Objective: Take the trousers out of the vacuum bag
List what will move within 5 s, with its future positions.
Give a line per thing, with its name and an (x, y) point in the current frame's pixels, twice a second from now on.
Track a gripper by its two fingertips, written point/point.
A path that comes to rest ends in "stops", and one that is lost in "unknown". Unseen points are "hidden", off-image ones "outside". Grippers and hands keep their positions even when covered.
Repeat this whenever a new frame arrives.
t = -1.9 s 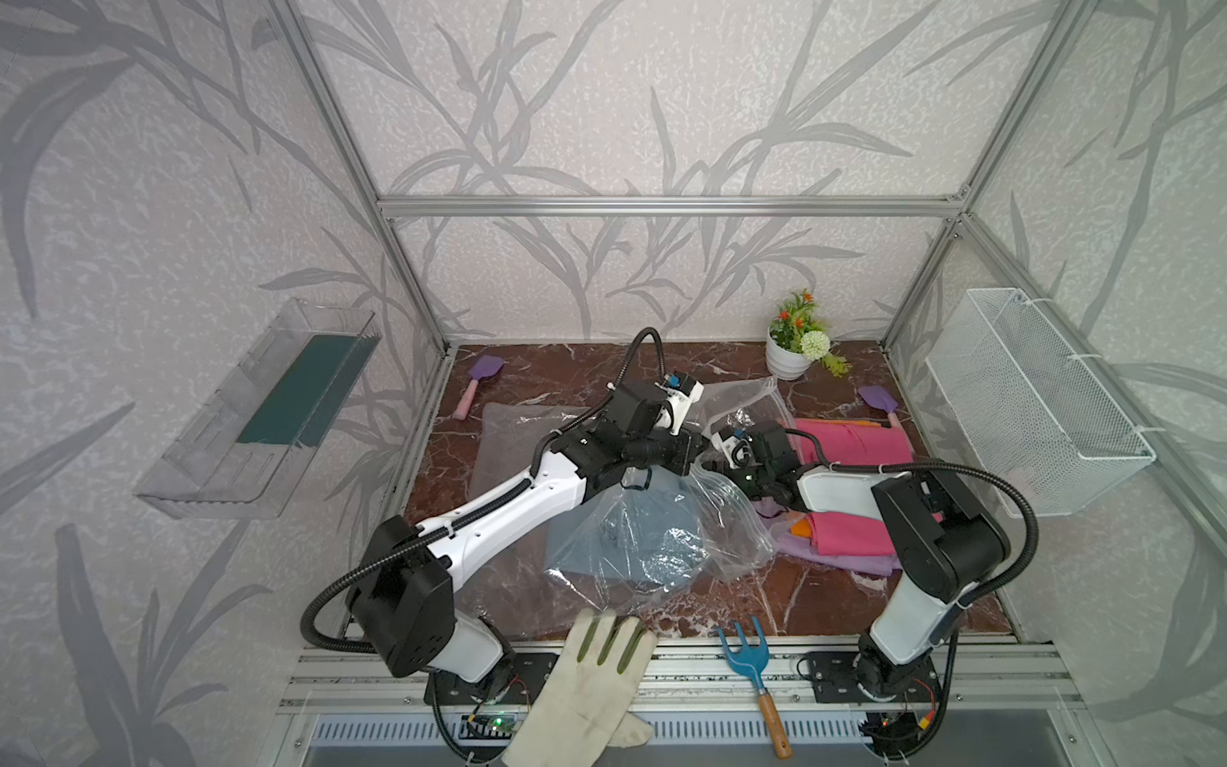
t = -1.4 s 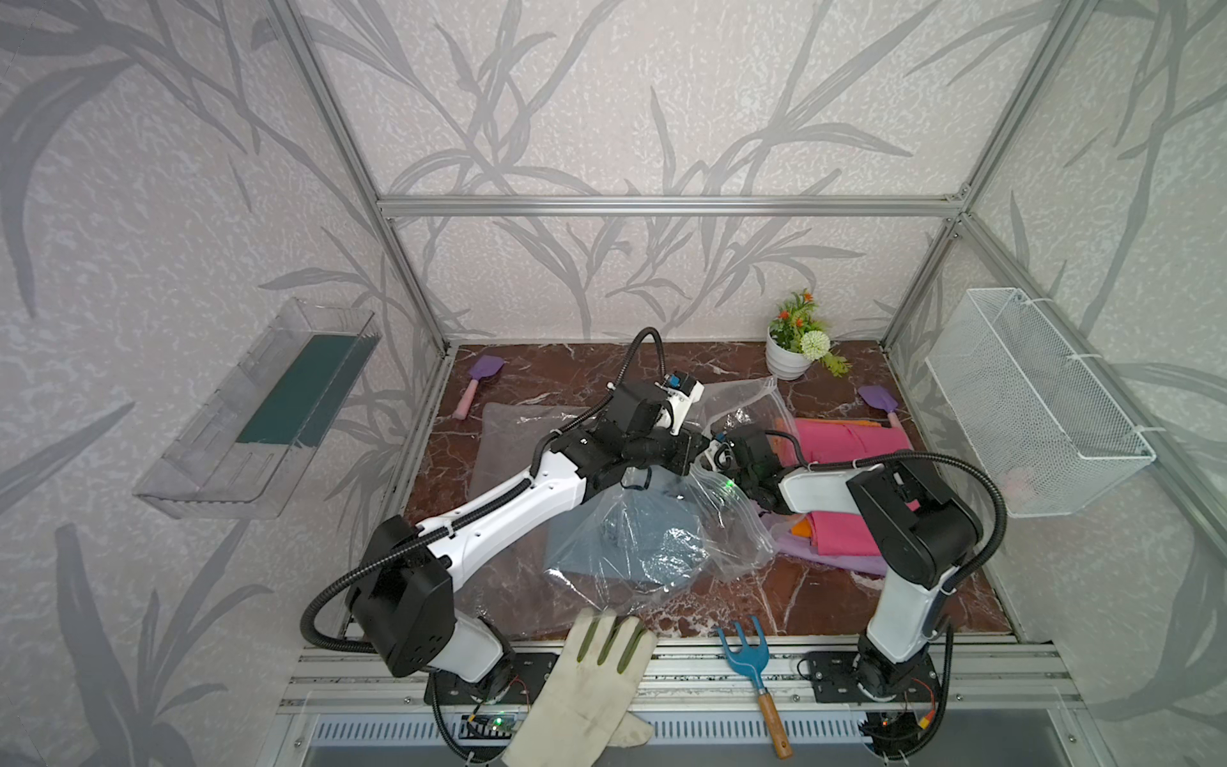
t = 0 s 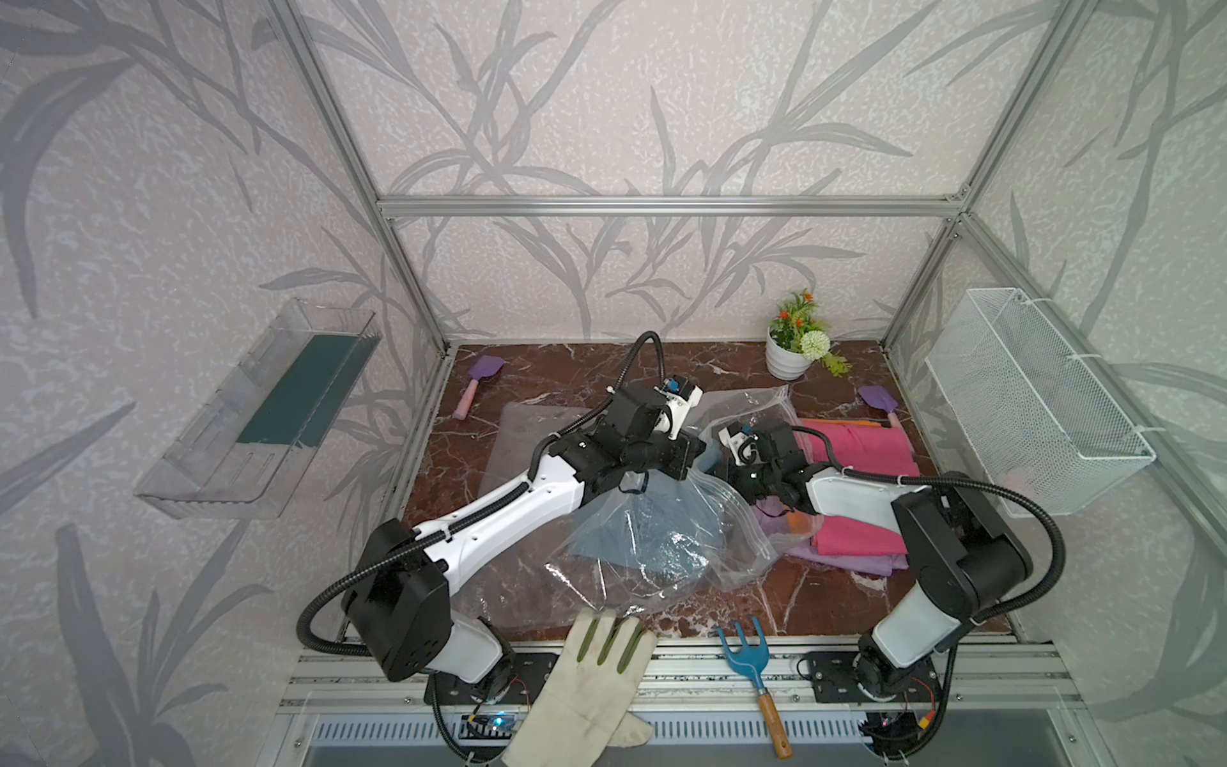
blue denim trousers: (650, 510) (648, 510) (648, 510) (694, 500) (706, 500) (698, 500) (723, 488) (741, 482) (747, 489) (756, 484) (760, 476)
clear plastic vacuum bag: (627, 500) (627, 502) (627, 502) (654, 504) (660, 506) (651, 506) (658, 504) (666, 499) stops
robot's right gripper: (692, 484)/(699, 487) (678, 491)/(691, 498) (680, 487)/(684, 489) (718, 468)/(723, 470) (728, 469)/(734, 471) (716, 467)/(722, 467) (739, 453)/(745, 453) (759, 442)/(766, 442) (757, 462)/(764, 462) (773, 453)/(779, 454) (775, 443)/(782, 445)

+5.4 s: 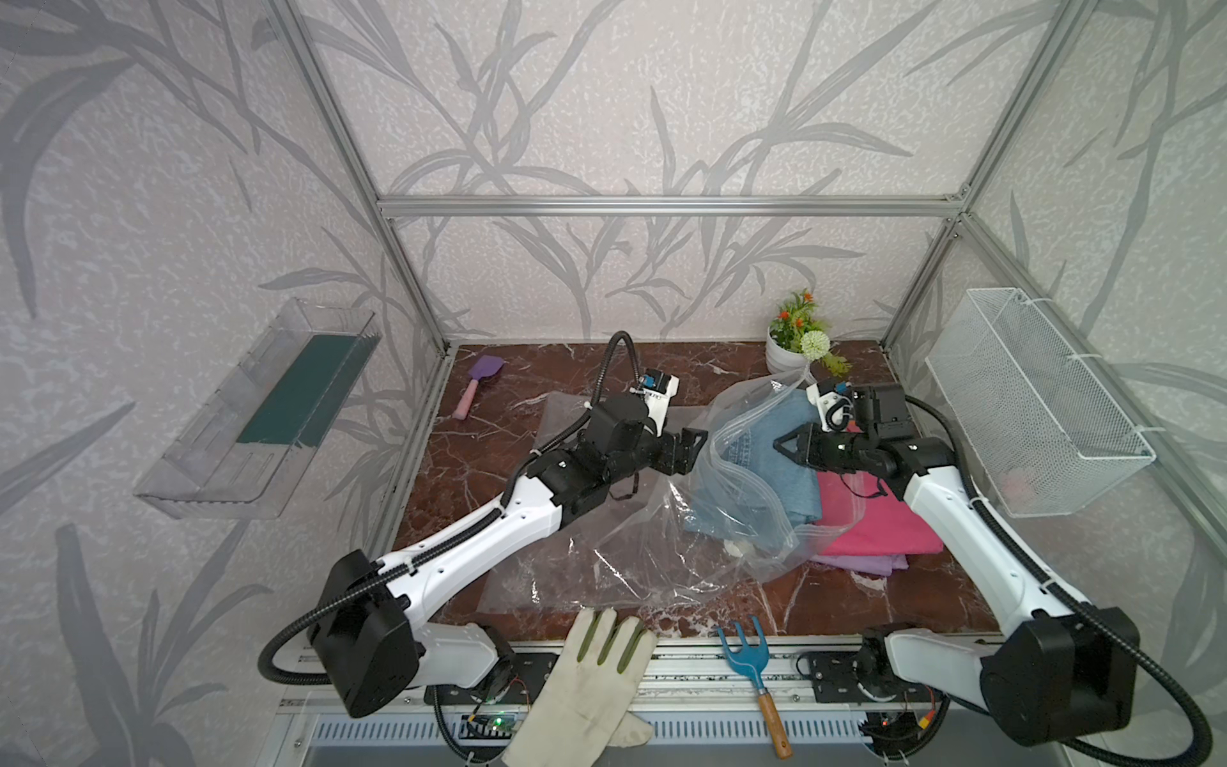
blue denim trousers: (759, 474) (757, 469) (760, 464) (774, 446) (784, 439) (806, 428) (828, 414) (858, 380) (904, 358) (920, 387) (900, 418)
robot's left gripper: (668, 421)/(706, 435) (621, 467)/(622, 467) (618, 495)/(619, 495) (619, 487)/(620, 487) (619, 485)/(620, 485) (620, 483)/(621, 482) (620, 481)/(621, 481) (620, 478)/(621, 478) (619, 478)/(621, 478) (612, 486)/(614, 486) (614, 431)/(641, 430)
robot's right gripper: (774, 444)/(780, 446) (771, 440)/(777, 443) (773, 434)/(779, 436) (784, 413)/(790, 416) (790, 409)/(794, 412) (814, 398)/(817, 402) (837, 394)/(840, 398) (878, 353)/(879, 357) (914, 335)/(917, 340) (940, 355)/(947, 360) (906, 397)/(912, 403)

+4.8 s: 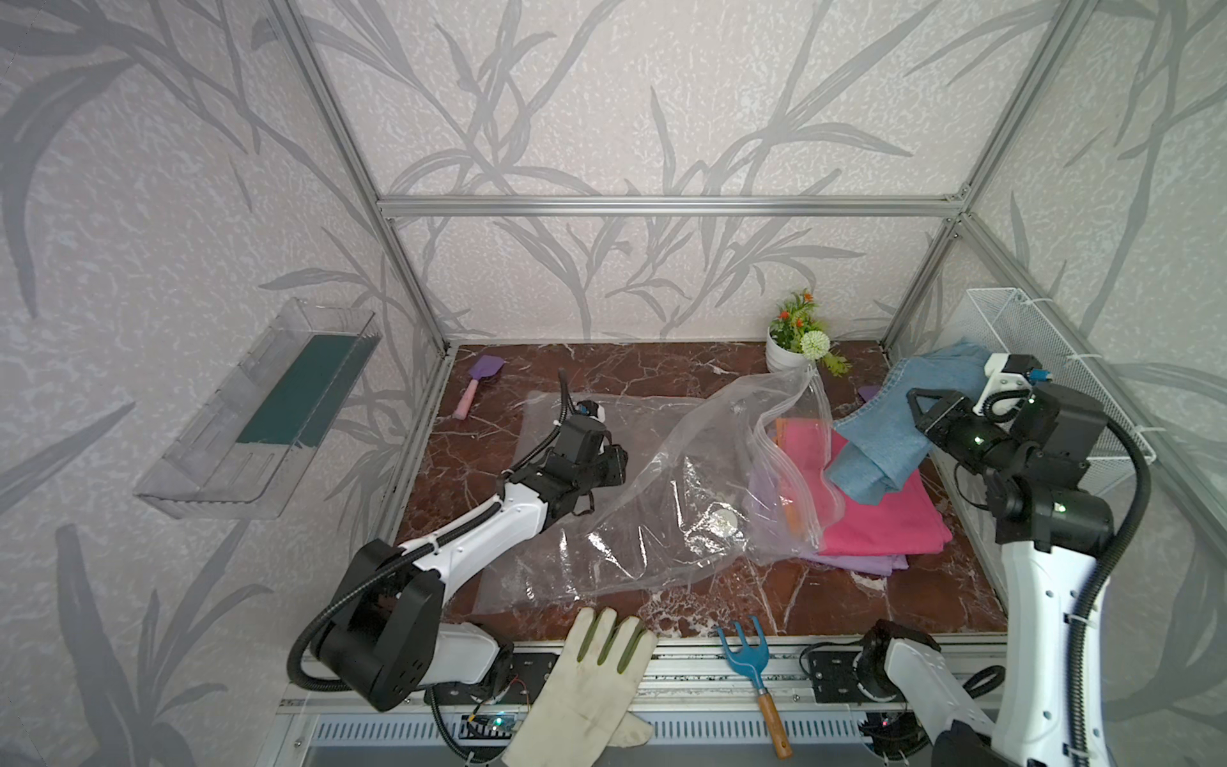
blue denim trousers: (903, 416) (897, 420) (896, 418) (895, 418) (895, 418) (902, 413) (909, 411) (898, 402) (878, 377) (876, 390) (861, 364)
clear plastic vacuum bag: (660, 489) (658, 488) (658, 483) (659, 481) (660, 480) (653, 476) (641, 463) (634, 456) stops
robot's left gripper: (607, 458)/(626, 456) (698, 443)/(726, 458) (762, 508)/(787, 545) (799, 528)/(824, 572) (803, 529)/(816, 553) (796, 515)/(797, 516) (764, 474)/(766, 475) (753, 450)/(755, 451) (741, 449)/(743, 450) stops
robot's right gripper: (911, 391)/(917, 396) (904, 393)/(910, 399) (900, 393)/(906, 399) (899, 392)/(905, 398) (898, 392)/(904, 397) (902, 393)/(908, 398) (924, 388)/(930, 394) (903, 375)/(908, 381) (879, 344)/(884, 350) (884, 371)/(888, 378) (871, 328)/(874, 335)

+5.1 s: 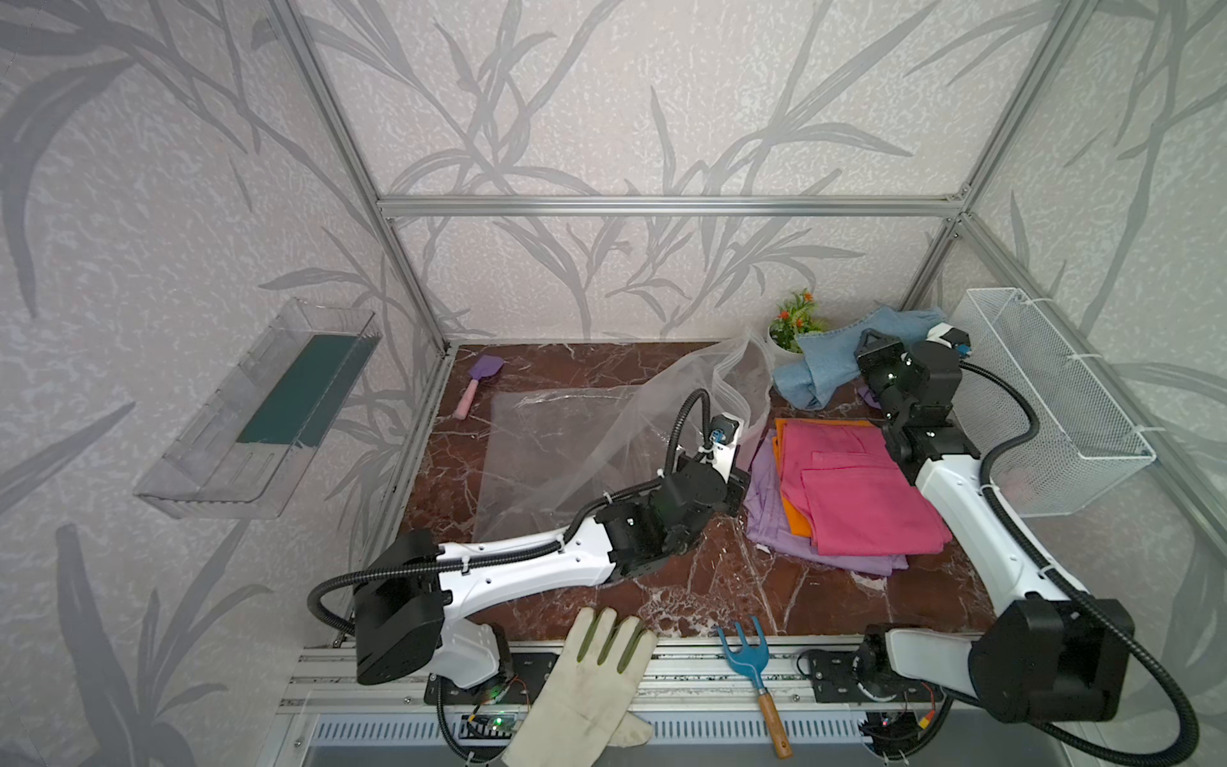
blue denim trousers: (857, 357) (862, 412) (865, 451) (865, 468) stops
clear plastic vacuum bag: (625, 456) (624, 458) (623, 458) (621, 458) (621, 458) (626, 460) (630, 466) (632, 476) (633, 479) stops
robot's left gripper: (737, 447)/(738, 448) (735, 446)/(737, 447) (734, 447)/(736, 447) (733, 447)/(734, 447) (735, 447)/(736, 447) (743, 450)/(745, 451) (771, 471)/(802, 501) (707, 432)/(742, 455) (574, 439)/(601, 435) (561, 470)/(584, 461) (566, 491)/(588, 482)
robot's right gripper: (870, 330)/(872, 337) (879, 416)/(882, 423) (883, 456)/(887, 464) (879, 493)/(889, 510) (879, 505)/(906, 543) (890, 493)/(920, 534) (859, 470)/(889, 506) (815, 442)/(852, 458) (775, 480)/(814, 481) (783, 486)/(789, 486) (802, 496)/(804, 496)

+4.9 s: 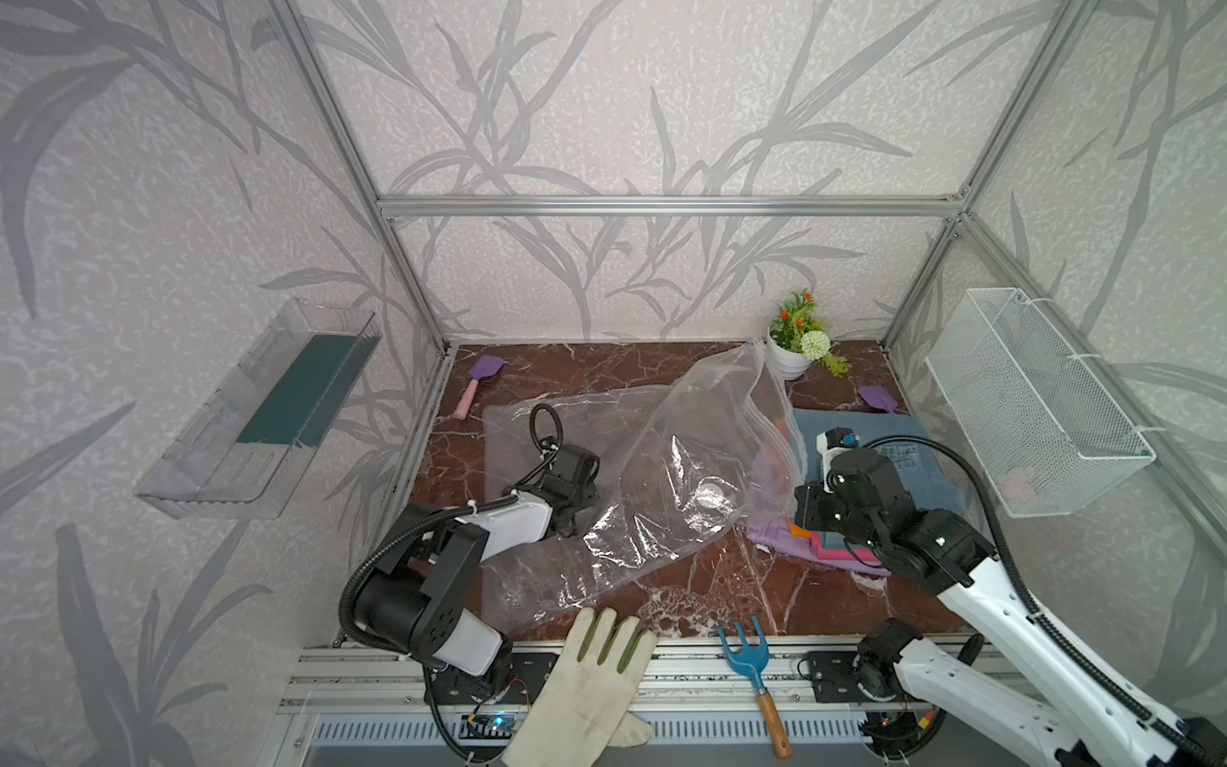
robot's left gripper: (565, 494)/(587, 485) (567, 480)/(586, 469) (562, 475)/(578, 465) (559, 475)/(575, 464) (559, 475)/(575, 465) (559, 474)/(575, 464) (556, 474)/(572, 464) (553, 447)/(574, 436) (558, 484)/(580, 473) (554, 496)/(575, 484) (556, 481)/(575, 469)
robot's right gripper: (797, 492)/(799, 492) (830, 515)/(832, 515) (855, 531)/(858, 532) (842, 487)/(874, 496) (722, 440)/(750, 439) (773, 441)/(799, 448) (790, 432)/(816, 438) (664, 411)/(689, 403) (642, 456)/(665, 451) (652, 462)/(674, 458) (627, 496)/(647, 483)

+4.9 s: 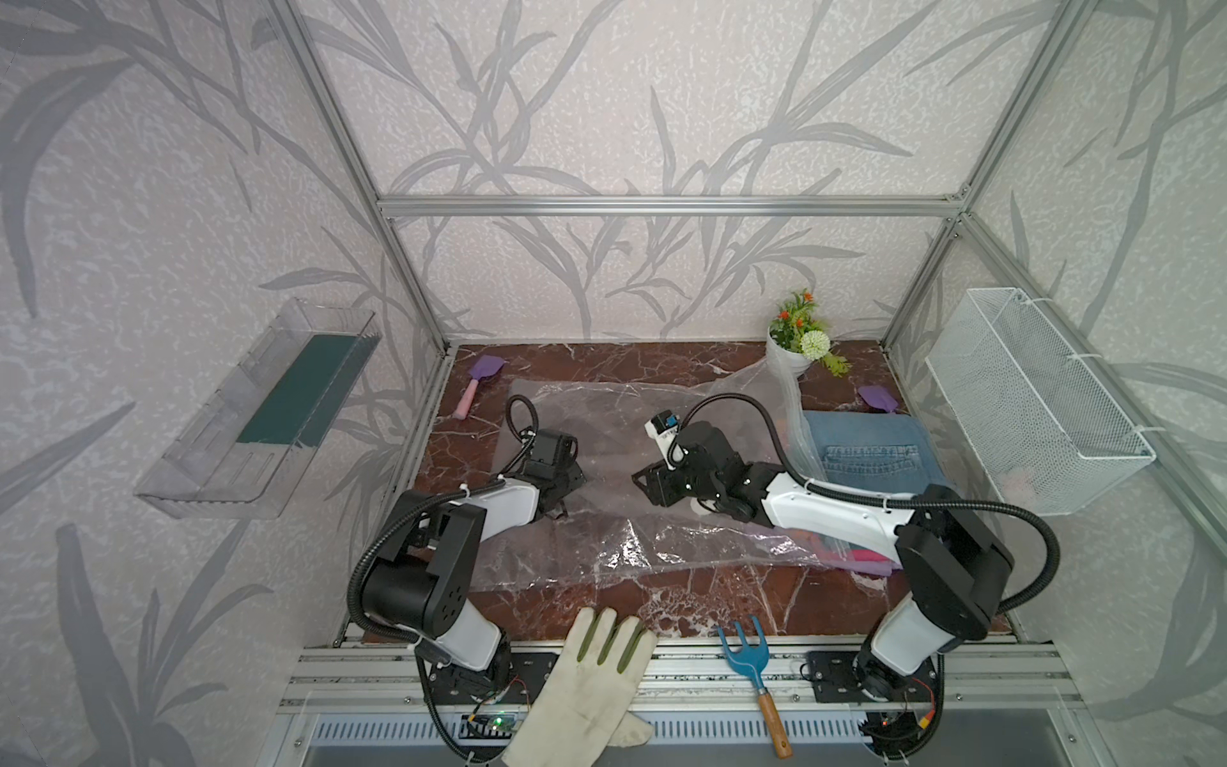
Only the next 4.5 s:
robot's left gripper: (555, 483)/(575, 470) (556, 479)/(575, 467) (548, 486)/(569, 473) (492, 442)/(525, 427) (452, 461)/(486, 446) (466, 464)/(501, 451) (470, 453)/(505, 442) (475, 450)/(511, 440) stops
robot's right gripper: (633, 479)/(654, 468) (639, 533)/(659, 521) (640, 514)/(660, 500) (732, 424)/(758, 418) (804, 422)/(833, 425) (824, 427)/(855, 432) (828, 428)/(857, 434) (822, 432)/(852, 435) (802, 428)/(850, 430) (800, 427)/(849, 429)

